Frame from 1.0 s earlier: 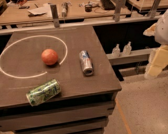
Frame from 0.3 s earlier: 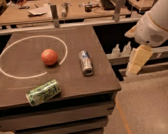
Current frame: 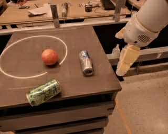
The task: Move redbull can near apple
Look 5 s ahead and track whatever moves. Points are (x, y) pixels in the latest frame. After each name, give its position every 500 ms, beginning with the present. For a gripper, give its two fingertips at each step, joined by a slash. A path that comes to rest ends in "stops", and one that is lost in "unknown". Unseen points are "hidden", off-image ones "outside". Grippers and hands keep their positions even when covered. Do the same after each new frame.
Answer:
silver and blue Red Bull can: (86, 63) (86, 63) (86, 63) (84, 63) (78, 63) (77, 61) (76, 56) (74, 54) (70, 54) (67, 55) (65, 55)
robot gripper with yellow fingers: (119, 74)/(117, 36) (101, 76)/(101, 41) (85, 79)/(91, 47) (82, 79)/(87, 54) (82, 73)/(86, 64) (82, 70)/(86, 61) (82, 65)/(86, 56) (80, 63)/(84, 54) (75, 63)/(79, 54) (72, 63)/(76, 55) (69, 63)/(73, 54)

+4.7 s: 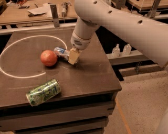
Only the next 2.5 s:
robot gripper with yellow fingers: (71, 63)/(75, 54) (68, 63)/(72, 54) (64, 65)/(71, 48) (66, 68)/(75, 42) (80, 67)/(88, 42) (90, 67)/(98, 42)

